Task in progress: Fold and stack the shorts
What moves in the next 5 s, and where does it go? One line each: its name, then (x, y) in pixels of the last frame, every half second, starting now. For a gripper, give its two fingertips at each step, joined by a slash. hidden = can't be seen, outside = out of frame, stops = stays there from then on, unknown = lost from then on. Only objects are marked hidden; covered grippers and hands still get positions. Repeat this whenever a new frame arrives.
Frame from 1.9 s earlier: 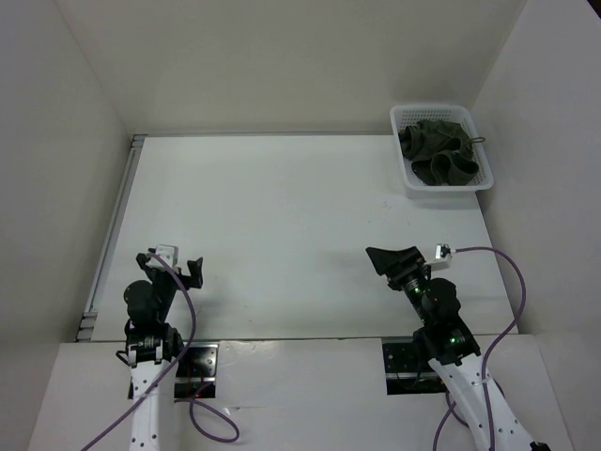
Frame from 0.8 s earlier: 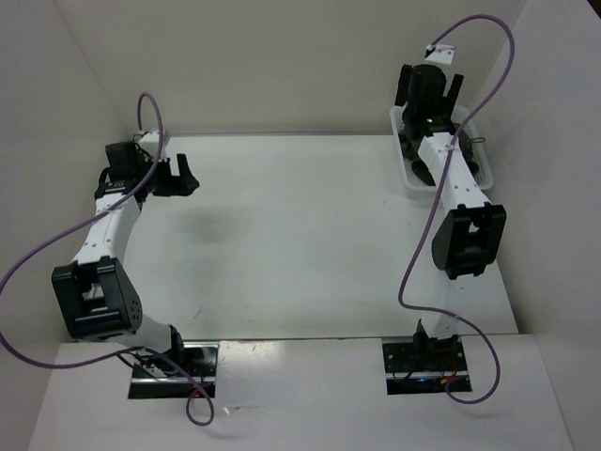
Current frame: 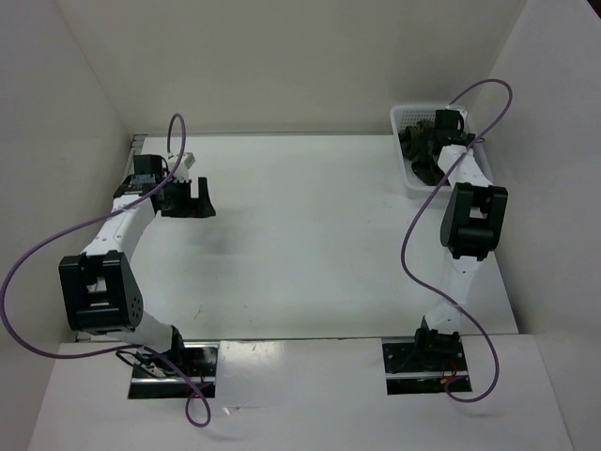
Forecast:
dark green shorts: (439, 152) (437, 142) (413, 109) (343, 111) (292, 206) (285, 220) (284, 221) (298, 223) (313, 225) stops
robot's left gripper: (189, 212)/(214, 213) (189, 214)/(214, 215) (182, 199)/(208, 201) (173, 188)/(202, 191) (179, 205)/(206, 207) (193, 231)/(217, 233) (193, 232)/(217, 233) (202, 219)/(226, 222) (226, 211)/(245, 212) (233, 198)/(250, 200) (249, 196)/(249, 196)
robot's right gripper: (431, 160)/(460, 165) (448, 164)/(448, 164) (441, 38)/(441, 38) (363, 34)/(364, 34) (334, 131)/(361, 132) (277, 197)/(298, 192) (282, 198)/(282, 198) (347, 174)/(347, 174) (348, 208)/(348, 208) (348, 206)/(348, 206) (347, 191)/(347, 191)

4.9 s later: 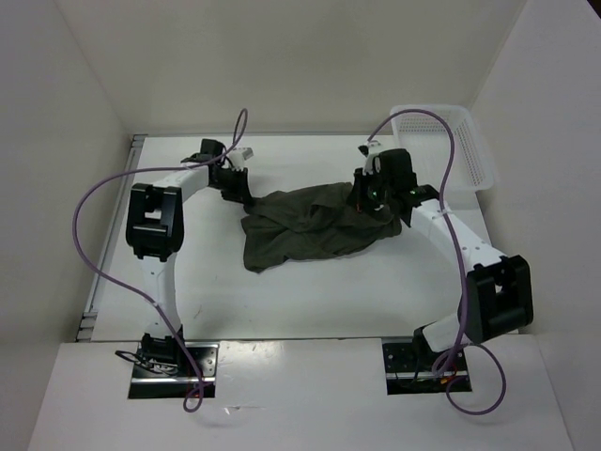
dark green shorts: (313, 224) (287, 178) (270, 163) (283, 214) (284, 236) (283, 235) (272, 217) (268, 210) (267, 210) (266, 210) (275, 212)
robot's left gripper: (253, 203)/(253, 203) (170, 84)/(170, 84) (187, 200)/(187, 200) (190, 245)/(190, 245) (182, 263)/(195, 263) (199, 228)/(214, 229) (209, 222)/(222, 223) (202, 210)/(216, 211) (202, 210)/(216, 211) (203, 210)/(213, 211) (202, 210)/(210, 210)
robot's right gripper: (348, 200)/(348, 200) (363, 100)/(363, 100) (346, 201)/(346, 201) (346, 246)/(347, 245) (342, 236)/(360, 228) (333, 265)/(333, 265) (320, 219)/(320, 219) (320, 202)/(339, 197) (330, 240)/(352, 234) (338, 240)/(338, 240) (355, 248)/(360, 248)

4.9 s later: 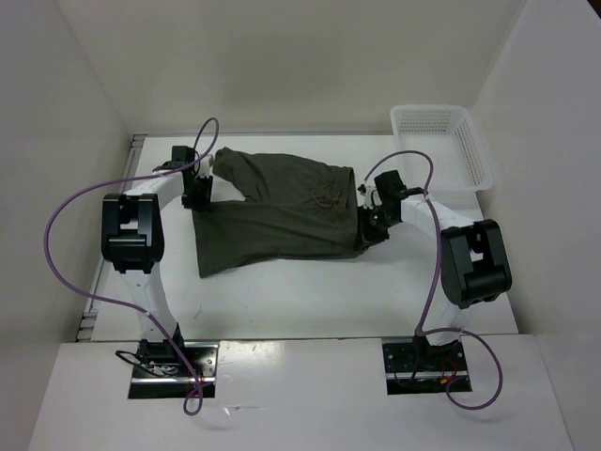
dark green shorts: (275, 211) (274, 213) (274, 213) (268, 211) (267, 210) (267, 212) (270, 223) stops
robot's left gripper: (202, 210)/(210, 210) (199, 211)/(214, 212) (197, 272)/(212, 275) (189, 273)/(204, 276) (190, 273)/(205, 276) (191, 273)/(205, 276) (185, 282)/(202, 284) (204, 193)/(222, 194) (206, 164)/(222, 164) (216, 175)/(223, 175) (219, 175)/(219, 175)
robot's right gripper: (356, 247)/(356, 247) (352, 228)/(372, 227) (339, 224)/(339, 224) (334, 217)/(334, 217) (329, 216)/(329, 216) (332, 241)/(332, 241) (350, 254)/(350, 254) (330, 191)/(334, 191) (342, 165)/(346, 165) (332, 167)/(350, 170) (336, 173)/(336, 173)

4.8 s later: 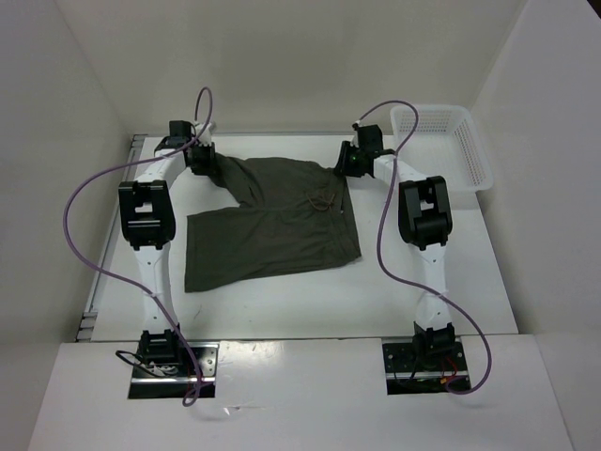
robot's left gripper: (220, 174)/(220, 174) (207, 179)/(207, 179) (200, 246)/(204, 245) (197, 183)/(206, 181) (210, 190)/(220, 189) (213, 169)/(213, 169) (200, 179)/(200, 179) (192, 232)/(202, 232) (195, 202)/(204, 200) (205, 199)/(206, 199) (192, 162)/(192, 162)
robot's right gripper: (334, 172)/(341, 173) (339, 172)/(339, 172) (341, 173)/(341, 173) (340, 174)/(340, 174) (340, 174)/(340, 174) (339, 171)/(339, 171) (330, 168)/(330, 168) (327, 206)/(327, 206) (328, 205)/(328, 205) (328, 206)/(328, 206) (337, 180)/(337, 180)

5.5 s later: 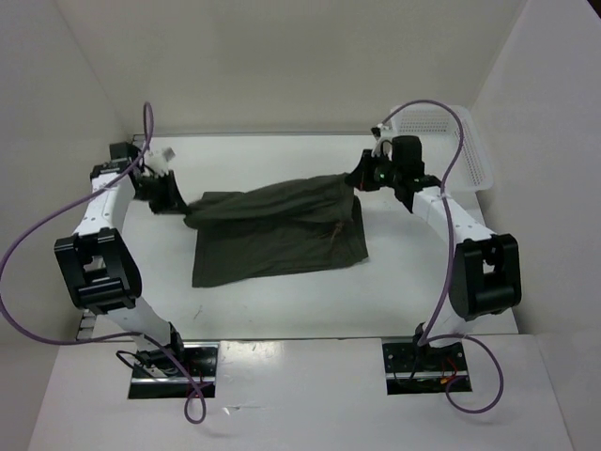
dark green shorts: (278, 232) (277, 241) (276, 246) (278, 240) (276, 226) (275, 234) (276, 244) (276, 244) (278, 252) (280, 257) (280, 257)
robot's left gripper: (190, 212)/(190, 212) (193, 250)/(193, 250) (194, 254)/(194, 254) (194, 247)/(194, 247) (188, 164)/(188, 164) (198, 248)/(198, 248) (203, 264)/(203, 264) (203, 266)/(203, 266) (201, 265)/(201, 265) (205, 295)/(211, 294) (196, 245)/(205, 244)
robot's right gripper: (347, 179)/(347, 179) (338, 223)/(354, 224) (344, 219)/(356, 224) (343, 220)/(343, 220) (338, 155)/(338, 155) (349, 209)/(349, 209) (343, 216)/(352, 220) (346, 203)/(346, 203) (355, 231)/(355, 231) (376, 235)/(382, 238) (278, 230)/(297, 222)

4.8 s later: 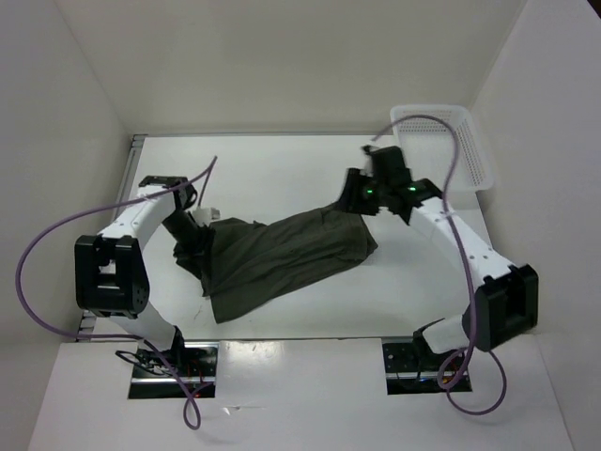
dark green shorts: (281, 257) (280, 257) (280, 257) (282, 254) (278, 235) (275, 238) stops
robot's left gripper: (202, 278)/(210, 277) (197, 245)/(206, 244) (196, 257)/(206, 254) (214, 252)/(214, 252) (209, 196)/(217, 194) (200, 224)/(211, 222) (197, 233)/(209, 234) (201, 242)/(215, 245) (204, 249)/(215, 251) (210, 248)/(210, 248) (206, 246)/(206, 246)
robot's right gripper: (335, 208)/(348, 210) (253, 268)/(268, 247) (268, 265)/(276, 253) (273, 255)/(273, 255) (273, 228)/(273, 228) (264, 244)/(264, 244) (265, 245)/(265, 245) (265, 244)/(266, 244) (266, 243)/(267, 243) (263, 251)/(273, 238) (328, 199)/(347, 199)

